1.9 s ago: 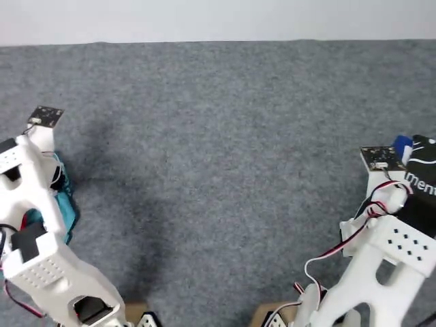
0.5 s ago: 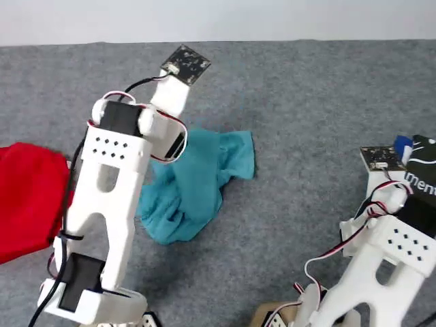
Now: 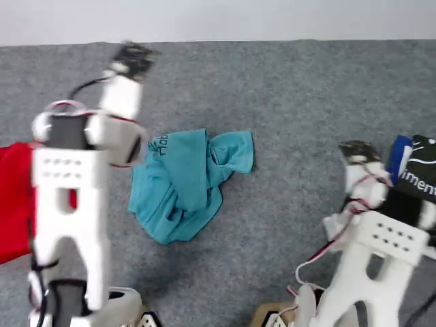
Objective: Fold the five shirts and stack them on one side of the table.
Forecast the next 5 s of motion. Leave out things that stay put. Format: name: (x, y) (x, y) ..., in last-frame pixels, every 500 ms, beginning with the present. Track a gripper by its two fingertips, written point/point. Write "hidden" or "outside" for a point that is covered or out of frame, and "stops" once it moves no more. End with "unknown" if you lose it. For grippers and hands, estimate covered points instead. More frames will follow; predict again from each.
teal shirt: (188, 183) (188, 183) (188, 183) (188, 183) (188, 183) (197, 179) (205, 176) (210, 174) stops
left gripper: (135, 162)/(123, 159) (49, 208)/(41, 210) (54, 238)/(48, 243) (52, 242)/(46, 247) (52, 242)/(46, 247) (98, 228)/(85, 227) (140, 213)/(122, 206) (167, 197)/(147, 187) (160, 195)/(153, 192) (148, 178)/(137, 174) (152, 193)/(136, 183)
right gripper: (354, 228)/(362, 230) (255, 191)/(266, 186) (185, 192)/(203, 181) (169, 181)/(184, 171) (170, 176)/(175, 172) (231, 143)/(236, 141) (282, 117)/(288, 115) (294, 115)/(300, 113) (294, 116)/(300, 114) (297, 116)/(302, 114) (299, 114)/(305, 112)

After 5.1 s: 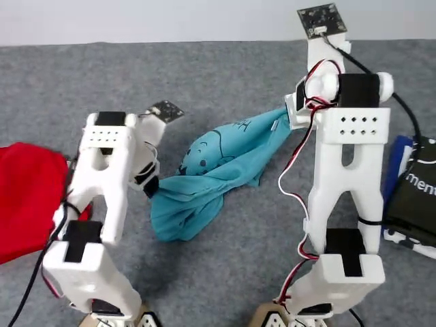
teal shirt: (212, 174) (212, 174) (211, 166) (211, 158) (210, 150) (197, 161) (186, 195) (198, 252) (178, 215) (217, 241) (217, 241)
left gripper: (154, 198)/(136, 187) (164, 189)/(160, 187) (154, 168)/(149, 166) (143, 147)/(139, 145) (133, 126)/(128, 124) (23, 121)/(21, 123) (0, 179)/(0, 183) (0, 262)/(0, 266) (0, 124)/(0, 129) (97, 112)/(80, 109) (179, 161)/(161, 153)
right gripper: (300, 113)/(305, 112) (300, 113)/(305, 112) (300, 109)/(306, 108) (300, 106)/(306, 104) (300, 102)/(307, 100) (336, 107)/(352, 112) (358, 139)/(380, 146) (377, 191)/(409, 198) (330, 159)/(339, 157) (300, 136)/(307, 134) (300, 140)/(306, 138)

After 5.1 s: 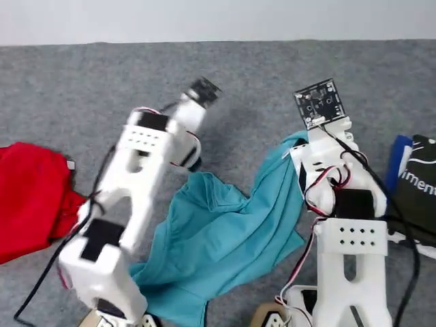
teal shirt: (217, 241) (217, 241) (216, 238) (210, 219) (206, 179) (204, 146) (208, 150) (211, 184) (216, 190) stops
left gripper: (196, 170)/(177, 162) (203, 183)/(188, 176) (197, 171)/(192, 169) (176, 124)/(171, 122) (148, 72)/(143, 71) (128, 32)/(123, 31) (143, 53)/(139, 51) (156, 129)/(151, 127) (146, 194)/(141, 192) (143, 211)/(134, 206) (143, 208)/(128, 202)
right gripper: (300, 140)/(306, 138) (302, 141)/(308, 139) (303, 140)/(309, 138) (309, 134)/(315, 132) (316, 113)/(322, 110) (323, 95)/(329, 93) (326, 103)/(332, 101) (320, 147)/(326, 144) (320, 177)/(326, 174) (323, 177)/(332, 173) (327, 160)/(342, 155)

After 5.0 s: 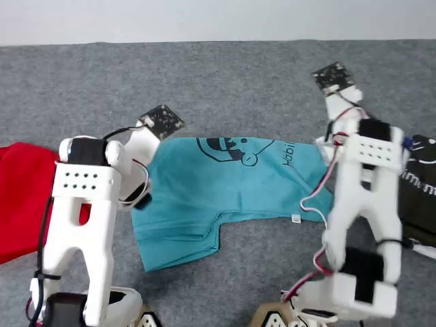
left gripper: (143, 208)/(128, 202) (136, 203)/(121, 198) (121, 193)/(106, 190) (124, 194)/(109, 190) (126, 195)/(111, 191) (127, 195)/(112, 191) (129, 196)/(115, 192) (140, 204)/(128, 200) (151, 212)/(141, 207) (125, 210)/(115, 207) (60, 206)/(49, 208)
right gripper: (327, 160)/(342, 155) (310, 146)/(328, 144) (309, 146)/(328, 146) (311, 152)/(325, 152) (314, 157)/(323, 158) (317, 149)/(325, 150) (320, 137)/(328, 139) (317, 149)/(328, 151) (315, 161)/(328, 164) (306, 180)/(316, 179) (275, 189)/(284, 183)

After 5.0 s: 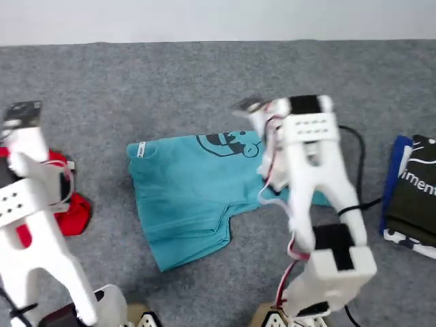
left gripper: (60, 206)/(49, 208) (60, 208)/(49, 211) (60, 211)/(50, 214) (60, 213)/(50, 217) (60, 213)/(50, 217) (60, 213)/(50, 217) (60, 213)/(50, 217) (60, 213)/(50, 217) (60, 213)/(50, 217) (46, 219)/(37, 224) (34, 224)/(25, 230)
right gripper: (275, 189)/(284, 183) (243, 203)/(251, 198) (212, 218)/(217, 213) (181, 233)/(184, 228) (191, 201)/(194, 197) (200, 169)/(204, 166) (193, 169)/(197, 166) (182, 178)/(186, 174) (200, 159)/(208, 151) (199, 169)/(207, 160) (187, 254)/(193, 240)

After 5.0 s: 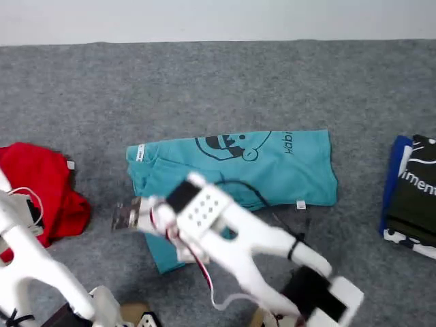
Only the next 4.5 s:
teal shirt: (220, 187) (220, 187) (219, 190) (220, 185) (227, 178) stops
left gripper: (34, 224)/(25, 230) (34, 224)/(25, 230) (34, 224)/(25, 230) (34, 224)/(25, 230) (35, 227)/(26, 232) (35, 228)/(26, 233) (36, 229)/(27, 234) (37, 231)/(27, 236) (38, 232)/(28, 237) (46, 235)/(37, 239)
right gripper: (187, 254)/(193, 240) (178, 266)/(184, 249) (174, 258)/(176, 253) (170, 230)/(174, 225) (173, 186)/(177, 182) (178, 165)/(184, 159) (196, 153)/(205, 145) (240, 151)/(251, 144) (304, 151)/(319, 146) (306, 155)/(316, 154)

